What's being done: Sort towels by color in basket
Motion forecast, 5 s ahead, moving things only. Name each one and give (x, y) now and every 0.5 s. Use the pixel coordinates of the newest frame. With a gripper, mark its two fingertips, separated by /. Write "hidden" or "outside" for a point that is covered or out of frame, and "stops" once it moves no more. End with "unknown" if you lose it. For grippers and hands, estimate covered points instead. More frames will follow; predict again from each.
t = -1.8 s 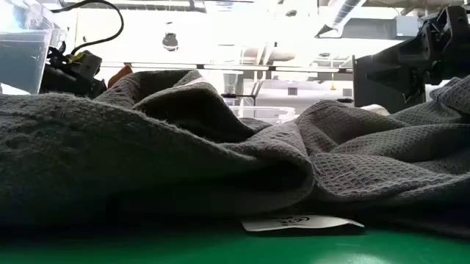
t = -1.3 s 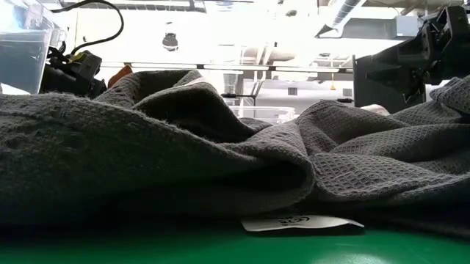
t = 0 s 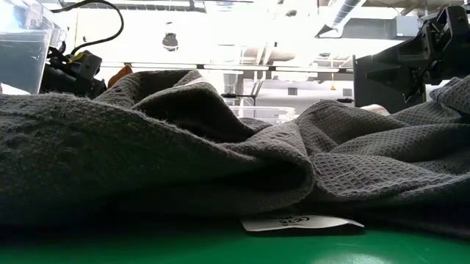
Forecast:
robot's left gripper: (133, 115)/(133, 115) (133, 116)/(133, 115) (133, 115)/(133, 115) (133, 113)/(134, 113) (136, 107)/(136, 106) (145, 64)/(145, 64) (154, 81)/(154, 81) (164, 98)/(165, 104) (163, 139)/(162, 144) (168, 142)/(168, 142) (204, 35)/(204, 34)
robot's right gripper: (371, 61)/(366, 77) (371, 61)/(366, 77) (371, 61)/(366, 77) (371, 61)/(366, 77) (371, 57)/(366, 75) (373, 56)/(366, 75) (345, 60)/(343, 73) (305, 62)/(306, 72) (304, 77)/(305, 83) (305, 79)/(305, 85) (303, 73)/(304, 81)

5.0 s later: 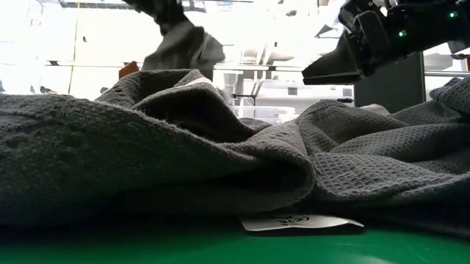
gray striped towel: (185, 81) (191, 51) (173, 41) (174, 31) (197, 30) (206, 31) (214, 34) (223, 37) (227, 39) (224, 42) (238, 59)
orange towel: (148, 111) (170, 88) hidden hidden hidden hidden hidden hidden hidden hidden hidden
robot's left gripper: (204, 35)/(204, 34) outside outside outside outside outside outside outside outside outside outside
robot's right gripper: (303, 73)/(304, 81) (302, 70)/(303, 78) (299, 62)/(300, 71) (299, 62)/(300, 71) (300, 65)/(302, 76) stops

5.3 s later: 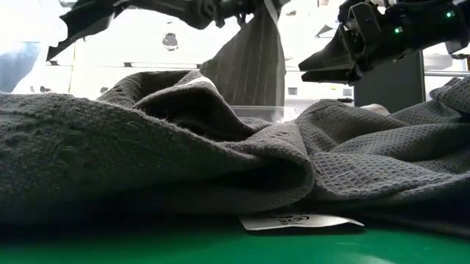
gray striped towel: (248, 72) (254, 91) (251, 104) (248, 111) (245, 119) (242, 126) stops
robot's left gripper: outside (284, 18)/(284, 17) (245, 62)/(246, 62) (220, 86)/(220, 86) (247, 96)/(246, 96) (234, 121)/(233, 122) (247, 119)/(239, 125) (242, 130)/(233, 137) (240, 112)/(231, 119) (236, 87)/(230, 92) (251, 108)/(248, 113)
robot's right gripper: (300, 67)/(302, 78) (302, 67)/(303, 78) (302, 66)/(304, 77) (301, 67)/(303, 78) (301, 68)/(302, 78) (301, 74)/(302, 83) (299, 74)/(299, 85) (310, 59)/(309, 72) stops

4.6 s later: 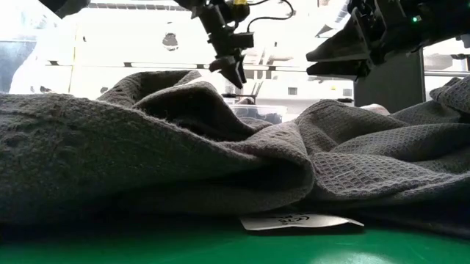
gray striped towel: (242, 128) (242, 128) (239, 124) (230, 108) (231, 102) (235, 116) (236, 128) (236, 129) (236, 131) (232, 131) (228, 131)
robot's left gripper: (244, 82)/(241, 87) (250, 112)/(247, 117) (235, 97)/(235, 97) (207, 69)/(207, 69) (225, 51)/(224, 51) (241, 87)/(241, 87) (241, 121)/(241, 121) (249, 122)/(249, 122) (242, 138)/(242, 138) (239, 163)/(238, 164) (240, 160)/(235, 162)
robot's right gripper: (308, 57)/(307, 70) (310, 58)/(309, 72) (311, 59)/(309, 71) (311, 57)/(309, 70) (311, 58)/(309, 71) (311, 58)/(309, 71) (311, 60)/(310, 73) (317, 58)/(314, 72) stops

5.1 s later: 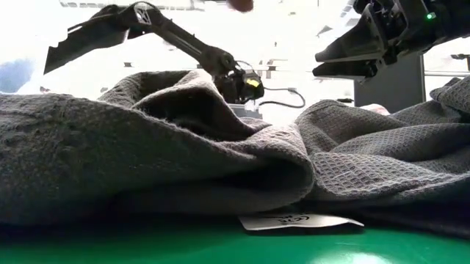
plain gray towel: (151, 154) (151, 154) (151, 154) (151, 154) (151, 154) (151, 154) (150, 154) (149, 149) (150, 139) (149, 123) (162, 109)
robot's left gripper: (241, 155)/(235, 158) (236, 117)/(230, 120) (228, 70)/(225, 71) (225, 39)/(218, 34) (202, 53)/(192, 49) (186, 70)/(167, 69) (195, 77)/(171, 81) (169, 78)/(169, 78) (174, 23)/(174, 23) outside outside
robot's right gripper: (317, 57)/(314, 72) (317, 57)/(314, 71) (310, 66)/(308, 77) (318, 79)/(315, 84) (354, 50)/(343, 62) (320, 35)/(318, 50) (313, 42)/(311, 54) (312, 41)/(310, 53) (309, 36)/(308, 50) (304, 33)/(304, 47) (283, 27)/(284, 38)

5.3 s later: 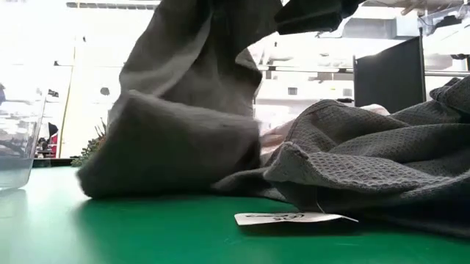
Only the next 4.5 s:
plain gray towel: (184, 106) (191, 93) (202, 75) (208, 67) (213, 66) (217, 64) (215, 62) (253, 33) (244, 62) (237, 89)
robot's left gripper: outside outside outside outside outside outside outside outside outside (215, 59)/(215, 59)
robot's right gripper: (277, 21)/(279, 32) (275, 24)/(279, 37) (259, 39)/(265, 51) (233, 22)/(238, 31) (230, 21)/(238, 26) (214, 32)/(219, 39) (209, 58)/(209, 58) (250, 20)/(250, 20) (230, 55)/(231, 55) (245, 87)/(246, 88)

